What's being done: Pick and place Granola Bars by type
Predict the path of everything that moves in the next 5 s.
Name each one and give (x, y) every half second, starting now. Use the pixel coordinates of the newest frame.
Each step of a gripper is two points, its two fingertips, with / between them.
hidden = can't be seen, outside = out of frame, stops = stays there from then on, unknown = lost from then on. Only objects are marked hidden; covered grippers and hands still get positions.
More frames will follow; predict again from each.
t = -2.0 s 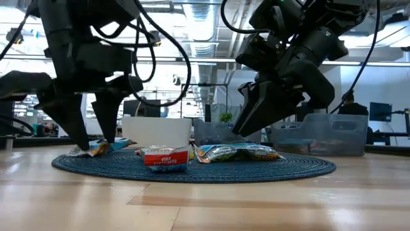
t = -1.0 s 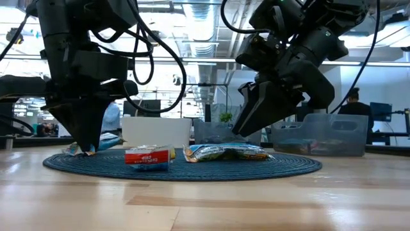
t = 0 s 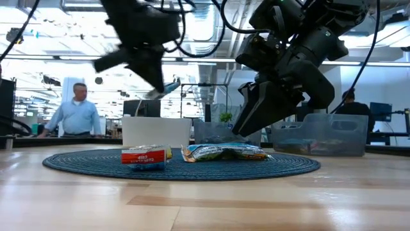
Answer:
light blue granola bar: (162, 90) (170, 105) (179, 119) (185, 131) (185, 131) (186, 131) (186, 131) (186, 130) (187, 129) (187, 125) (188, 115)
robot's left gripper: (161, 91)/(161, 91) (173, 100)/(173, 100) (183, 100)/(183, 100) (182, 101)/(183, 100) (181, 105)/(183, 104) (180, 117)/(182, 117) (181, 117)/(181, 117) (181, 117)/(181, 117) (181, 117)/(181, 117) (182, 116)/(182, 116) (186, 98)/(186, 98)

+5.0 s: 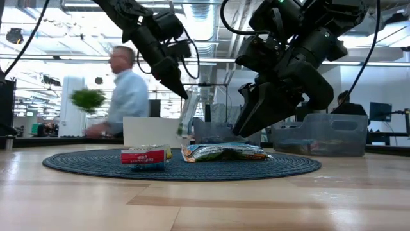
light blue granola bar: (188, 115) (189, 128) (189, 128) (189, 128) (189, 128) (189, 128) (190, 129) (190, 129) (182, 100) (166, 99) (161, 108)
robot's left gripper: (186, 98)/(186, 98) (187, 97)/(187, 97) (193, 92)/(192, 93) (195, 106)/(193, 110) (195, 107)/(193, 110) (193, 112)/(191, 115) (192, 113)/(192, 114) (192, 114)/(192, 114) (185, 83)/(185, 83) (168, 82)/(169, 83) (165, 94)/(166, 97)

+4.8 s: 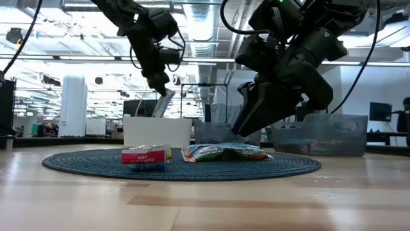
red and blue chocolate chip bar: (145, 157) (145, 157) (145, 157) (145, 157) (145, 157) (145, 157) (145, 157) (162, 153) (171, 151) stops
green and silver granola bar: (225, 152) (225, 152) (225, 152) (225, 152) (225, 152) (225, 152) (225, 152) (231, 151) (234, 150) (232, 151) (231, 151)
round blue woven placemat: (181, 164) (181, 164) (181, 164) (181, 164) (181, 164) (181, 164) (181, 164) (192, 160) (198, 158) (187, 161) (179, 163)
robot's left gripper: (164, 93)/(164, 94) (166, 93)/(169, 97) (179, 94)/(178, 97) (181, 98)/(173, 100) (174, 98)/(162, 100) (157, 100)/(130, 96) (157, 138)/(133, 141) (177, 139)/(166, 152) (184, 127)/(179, 140) (159, 145)/(151, 155) (142, 157)/(131, 164)
robot's right gripper: (241, 134)/(235, 132) (241, 134)/(234, 132) (241, 134)/(234, 132) (230, 127)/(223, 126) (228, 129)/(220, 129) (228, 132)/(219, 130) (230, 134)/(221, 132) (230, 136)/(222, 134) (230, 136)/(222, 135) (219, 123)/(212, 122) (182, 121)/(176, 119)

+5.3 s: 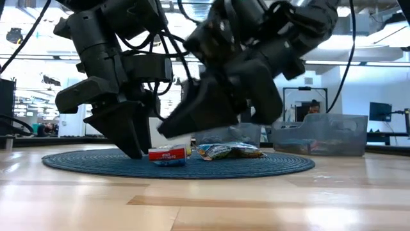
red and blue chocolate chip bar: (169, 155) (186, 152) (202, 149) (175, 153) (177, 155) (172, 153) (174, 140) (203, 97) (270, 80) (307, 96) (307, 111)
green and silver granola bar: (229, 151) (229, 151) (229, 151) (238, 151) (241, 151) (241, 151) (243, 151) stops
round blue woven placemat: (178, 163) (178, 163) (178, 163) (185, 162) (188, 162) (188, 162) (191, 162) stops
robot's left gripper: (142, 157)/(132, 164) (144, 158)/(134, 164) (143, 158)/(133, 165) (152, 155)/(143, 162) (157, 153)/(148, 160) (157, 153)/(149, 159) (155, 157)/(147, 164) stops
robot's right gripper: (169, 133)/(163, 129) (187, 149)/(177, 145) (235, 134)/(226, 131) (209, 123)/(200, 124) (192, 156)/(184, 143) (180, 159)/(178, 147) (182, 146)/(182, 145) (205, 86)/(205, 86) (275, 70)/(275, 70) (304, 87)/(304, 87) (306, 100)/(306, 100)

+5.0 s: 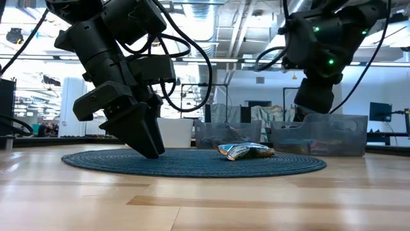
green and silver granola bar: (245, 151) (245, 151) (245, 151) (245, 151) (245, 151) (245, 151) (245, 151) (246, 151) (247, 151) (239, 140) (209, 110)
robot's left gripper: (155, 158)/(148, 165) (155, 158)/(148, 165) (156, 158)/(148, 165) (165, 150)/(156, 157) (220, 93)/(216, 94) (235, 86)/(237, 81) (246, 124)/(250, 123) (243, 152)/(248, 151) (240, 155)/(245, 155) (239, 150)/(242, 150) (212, 108)/(214, 108)
robot's right gripper: (306, 100)/(306, 100) (299, 105)/(299, 105) (297, 108)/(300, 99) (294, 72)/(297, 64) (296, 76)/(297, 67) (294, 71)/(293, 64) stops

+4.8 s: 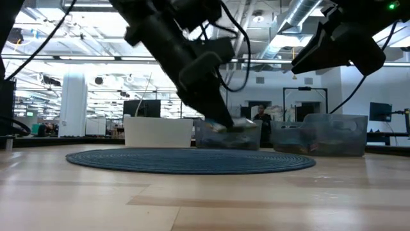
green and silver granola bar: (231, 125) (176, 87) (166, 98) (158, 107) hidden hidden hidden hidden hidden hidden hidden
robot's left gripper: (230, 127)/(233, 126) (176, 87)/(176, 90) (159, 95)/(158, 99) (157, 105)/(156, 108) (156, 104)/(155, 108) (164, 64)/(164, 67) (159, 10)/(159, 7) (156, 11)/(155, 8) outside outside (115, 8)/(113, 2)
robot's right gripper: (294, 71)/(293, 64) (293, 71)/(293, 64) (288, 80)/(288, 74) (287, 81)/(287, 75) (287, 81)/(287, 75) (282, 63)/(285, 56) (237, 32)/(238, 28) outside (278, 9)/(279, 11) (292, 10)/(291, 14) outside/(305, 3)

